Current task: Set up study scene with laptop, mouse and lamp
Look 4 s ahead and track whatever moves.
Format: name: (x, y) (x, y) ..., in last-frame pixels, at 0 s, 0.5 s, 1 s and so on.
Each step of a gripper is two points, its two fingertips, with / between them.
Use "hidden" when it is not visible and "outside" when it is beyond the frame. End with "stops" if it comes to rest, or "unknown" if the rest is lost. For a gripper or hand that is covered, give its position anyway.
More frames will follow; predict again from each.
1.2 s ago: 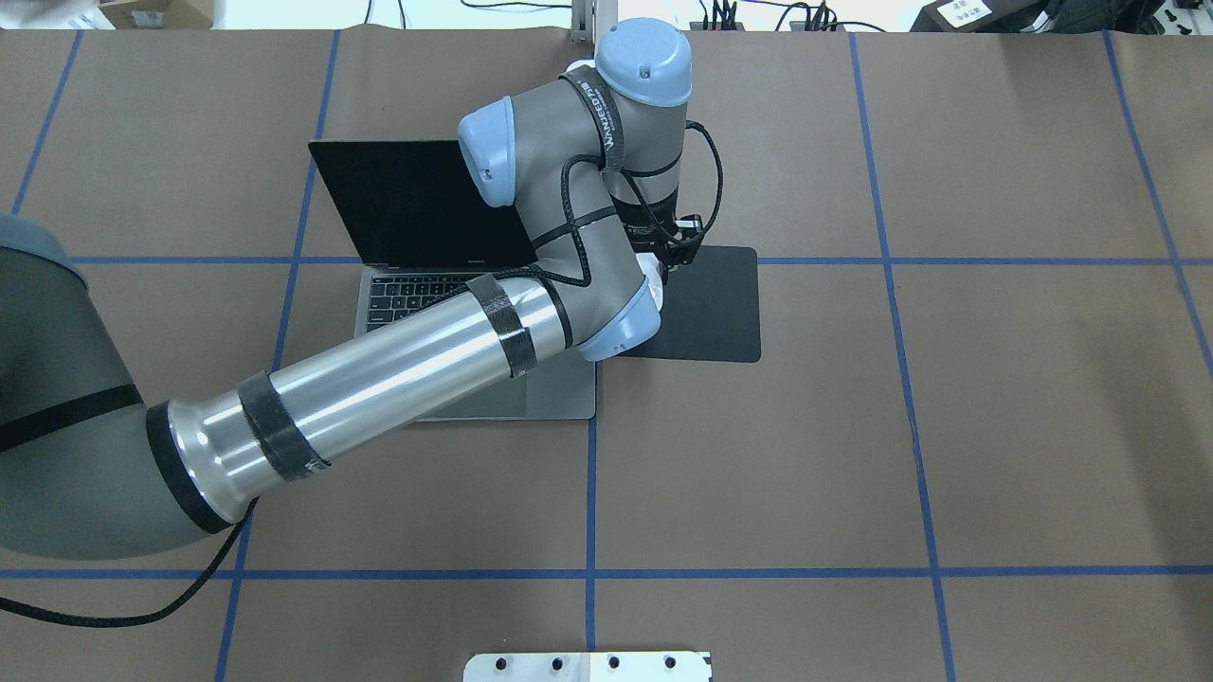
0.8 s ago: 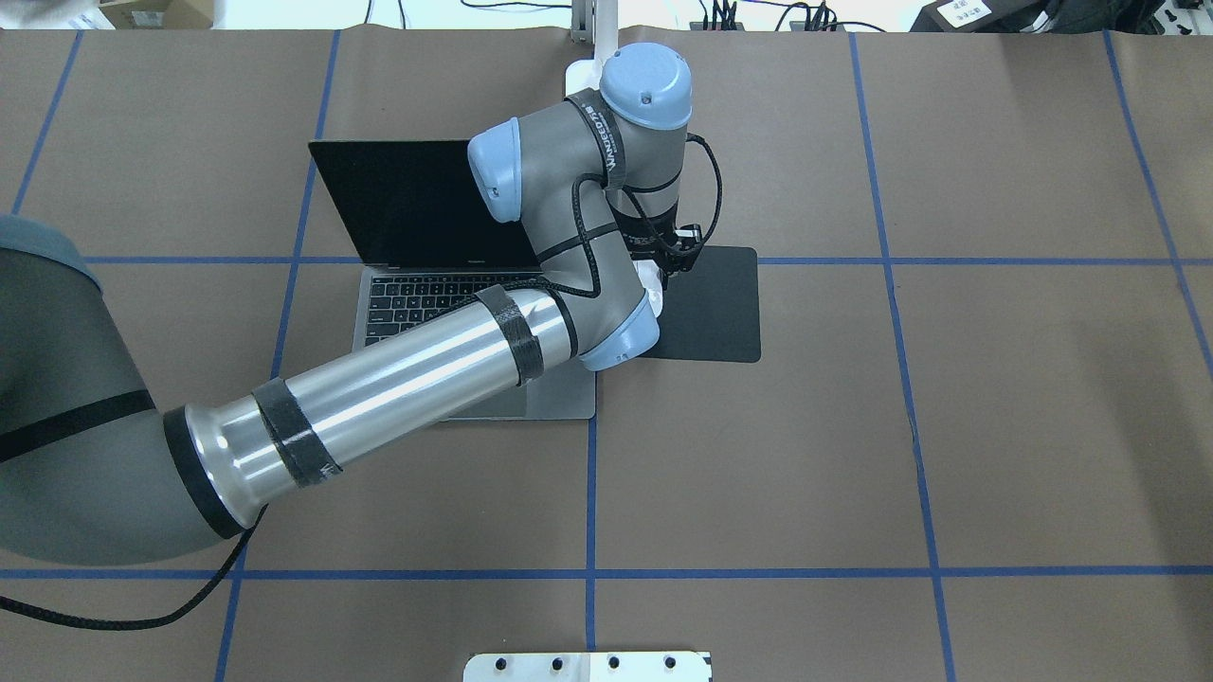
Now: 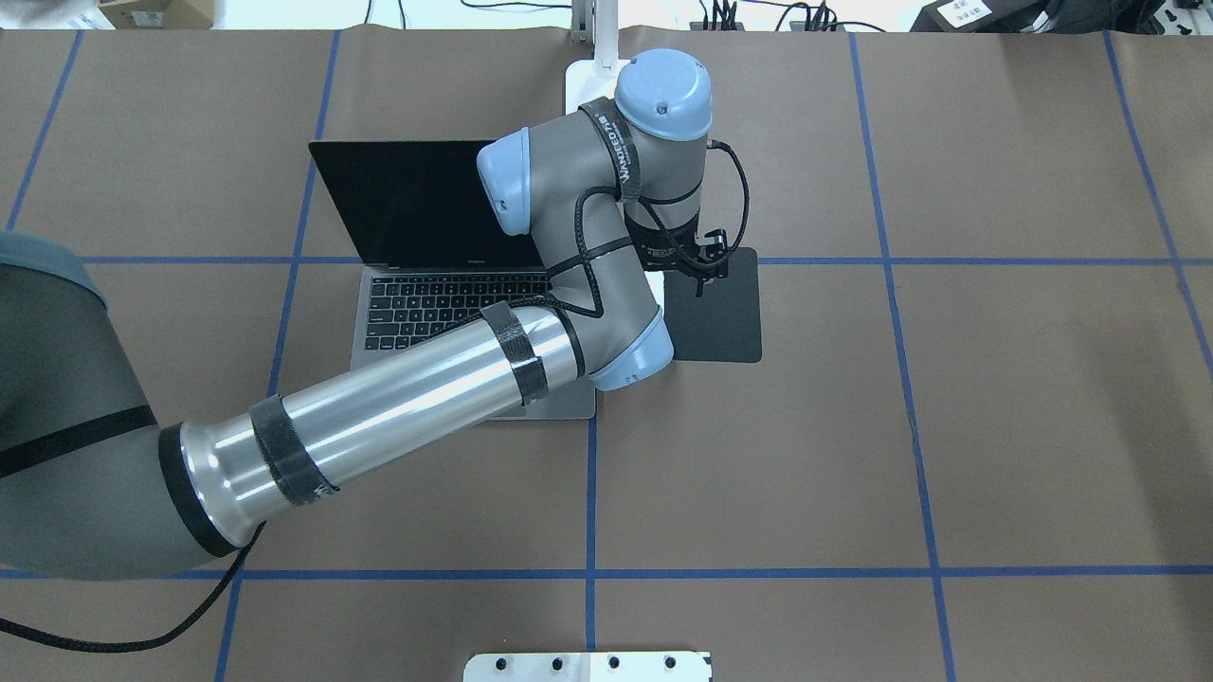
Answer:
robot's left gripper: (626, 290)/(697, 287) (543, 295)/(618, 292) (324, 304)/(401, 316) (35, 275)/(111, 303) outside outside stops

